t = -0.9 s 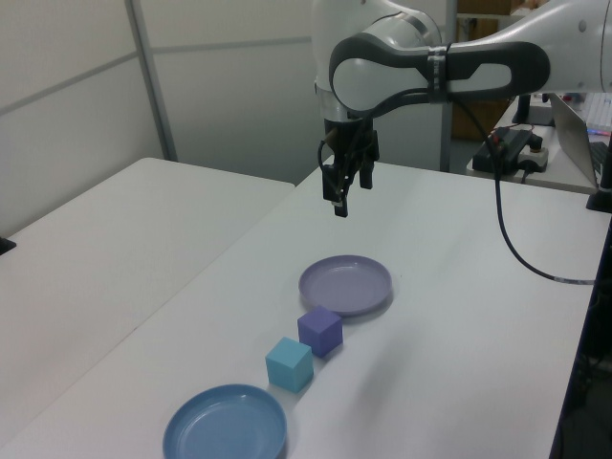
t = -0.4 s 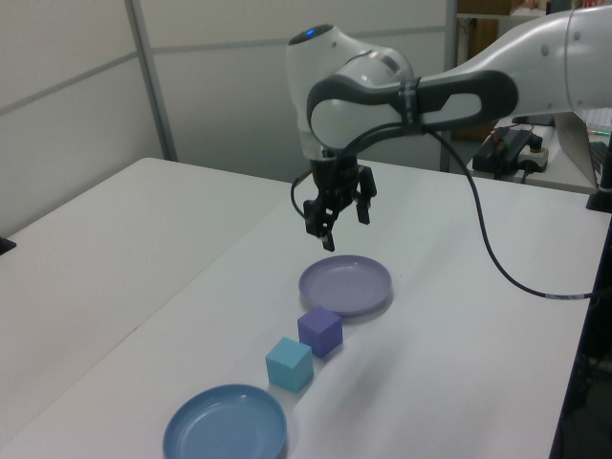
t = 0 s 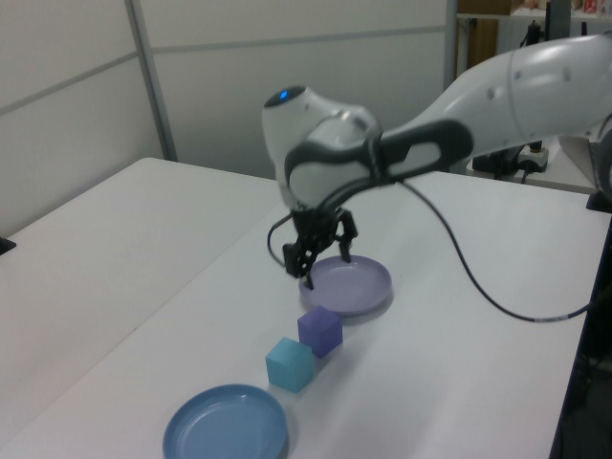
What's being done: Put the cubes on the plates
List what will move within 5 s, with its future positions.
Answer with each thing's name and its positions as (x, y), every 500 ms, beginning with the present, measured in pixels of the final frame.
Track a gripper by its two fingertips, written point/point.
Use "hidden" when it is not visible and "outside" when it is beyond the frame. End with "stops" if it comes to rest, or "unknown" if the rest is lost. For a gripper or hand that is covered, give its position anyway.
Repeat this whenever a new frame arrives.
purple cube: (320, 331) (322, 332) (323, 333) (321, 327) (320, 298) (341, 273) (340, 283) stops
gripper: (346, 262)/(312, 287) (328, 297)/(297, 323) (332, 312)/(302, 341) (330, 321)/(312, 343) (324, 282)/(303, 297) (351, 268)/(331, 281) (351, 256)/(319, 275) (326, 279)/(298, 304) (303, 326)/(278, 359) (304, 352)/(280, 389) (311, 354)/(287, 390)

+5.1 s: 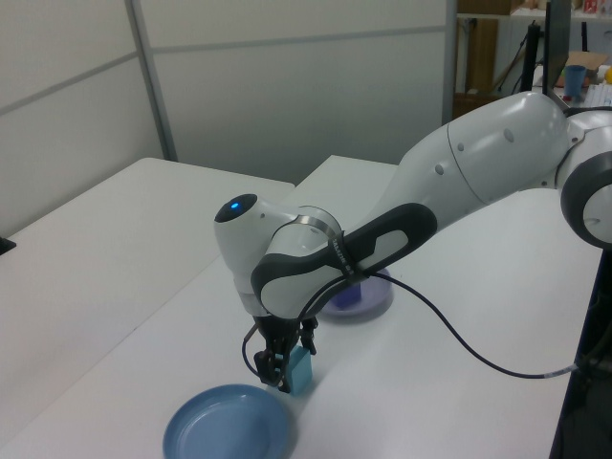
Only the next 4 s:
light blue cube: (288, 367) (285, 353) (263, 377) (243, 408) (246, 422) stops
gripper: (311, 356)/(287, 391) (310, 348)/(292, 368) (285, 354)/(267, 375) (257, 388)/(239, 413) (252, 349)/(222, 388) (327, 227)/(296, 255) (354, 214)/(326, 242) (355, 207)/(326, 234) (354, 191)/(323, 214)

